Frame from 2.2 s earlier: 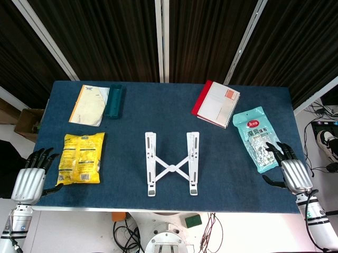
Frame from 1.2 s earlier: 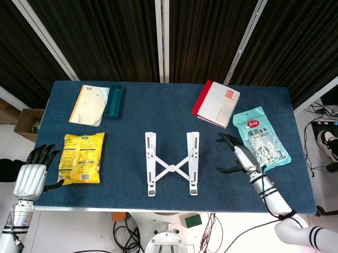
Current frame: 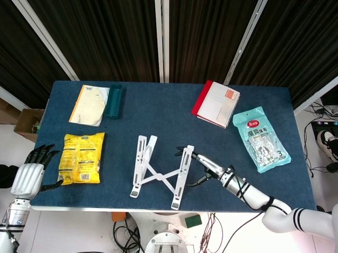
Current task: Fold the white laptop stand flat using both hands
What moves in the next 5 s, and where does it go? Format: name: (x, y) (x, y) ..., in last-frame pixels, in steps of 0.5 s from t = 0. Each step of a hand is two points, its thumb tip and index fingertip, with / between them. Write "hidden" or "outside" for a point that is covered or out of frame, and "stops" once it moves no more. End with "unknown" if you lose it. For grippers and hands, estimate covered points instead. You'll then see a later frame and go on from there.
left robot hand: (63, 180)/(60, 151) (92, 176)/(93, 140) (113, 185)/(122, 151) (113, 186)/(123, 152) (122, 186)/(131, 151) (130, 188)/(141, 154) (135, 190)/(146, 155) (139, 194)/(152, 160) (140, 197)/(151, 168) (137, 197)/(146, 172) (137, 189)/(141, 173)
right robot hand: (186, 185)/(175, 154) (173, 202)/(156, 169) (177, 220)/(157, 186) (180, 228)/(158, 194) (182, 226)/(160, 192) (182, 225)/(161, 191) (183, 226)/(162, 192) (183, 224)/(163, 190) (184, 222)/(164, 189) stops

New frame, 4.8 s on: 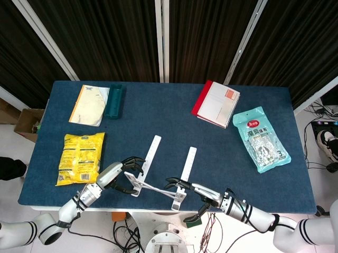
left robot hand: (137, 191)/(143, 172) (136, 186)/(139, 173) (136, 184)/(138, 174) (133, 183)/(133, 170) (133, 184)/(136, 171) (130, 188)/(135, 162) (132, 189)/(133, 167) (132, 189)/(131, 169) (132, 189)/(131, 169) (125, 185)/(127, 162) (112, 180)/(116, 152)
right robot hand: (183, 221)/(164, 188) (183, 221)/(164, 188) (184, 221)/(164, 189) (184, 221)/(164, 189) (184, 220)/(165, 188) (185, 217)/(168, 184) (186, 207)/(170, 183) (185, 202)/(170, 184) (184, 203)/(170, 187) (180, 205)/(167, 181) (173, 190)/(166, 159)

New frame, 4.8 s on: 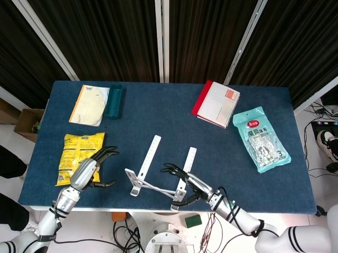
white laptop stand: (161, 175) (162, 173) (163, 173) (164, 172) (164, 172) (164, 172) (164, 172) (163, 171) (164, 170) (166, 172) (167, 172)
left robot hand: (115, 181)/(119, 153) (107, 179)/(111, 150) (108, 167)/(116, 139) (114, 157)/(126, 129) (132, 151)/(147, 125) (140, 153)/(156, 128) (142, 154)/(157, 129) (142, 155)/(158, 131) (145, 159)/(162, 135) (152, 162)/(168, 138) (145, 156)/(156, 128)
right robot hand: (172, 203)/(161, 170) (175, 172)/(175, 142) (189, 176)/(187, 154) (199, 181)/(195, 165) (192, 187)/(186, 171) (191, 186)/(185, 171) (190, 184)/(183, 170) (187, 180)/(180, 168) (185, 178)/(176, 167) (182, 178)/(174, 167) (182, 183)/(166, 168)

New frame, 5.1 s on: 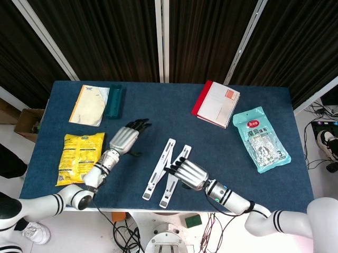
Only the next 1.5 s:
left robot hand: (142, 154)/(152, 124) (110, 155)/(115, 122) (103, 155)/(103, 123) (100, 155)/(98, 122)
right robot hand: (182, 185)/(164, 169) (170, 175)/(155, 166) (166, 173)/(151, 165) (167, 170)/(156, 162)

